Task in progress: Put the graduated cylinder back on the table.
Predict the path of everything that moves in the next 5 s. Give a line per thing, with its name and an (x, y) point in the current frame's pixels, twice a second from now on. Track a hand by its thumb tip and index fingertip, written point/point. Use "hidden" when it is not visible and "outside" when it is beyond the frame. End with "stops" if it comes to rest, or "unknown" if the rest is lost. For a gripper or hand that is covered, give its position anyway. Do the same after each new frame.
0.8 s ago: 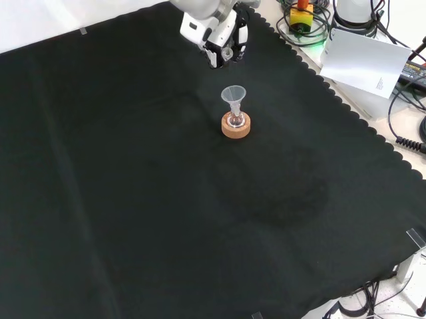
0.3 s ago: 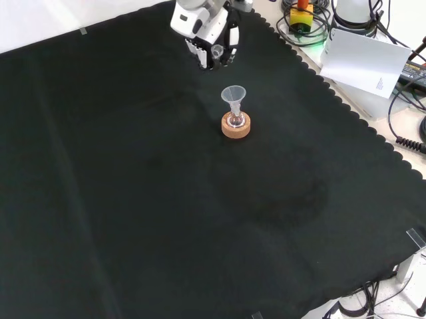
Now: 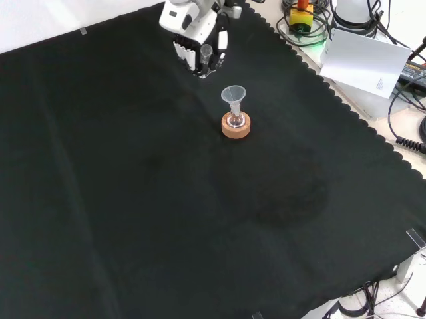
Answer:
clear graduated cylinder: (205, 60) (184, 72) (165, 83) (152, 95) (145, 104) (145, 107) (145, 110) (144, 114) (140, 114) (138, 114) (137, 112)
white five-fingered robot hand: (214, 68)/(200, 73) (192, 79)/(178, 83) (173, 90)/(158, 94) (159, 101)/(144, 105) (151, 110)/(135, 113) (151, 113)/(136, 115) (152, 115)/(136, 118) (151, 118)/(135, 122) (149, 115)/(128, 122) (145, 112)/(120, 120) (140, 101)/(107, 107)

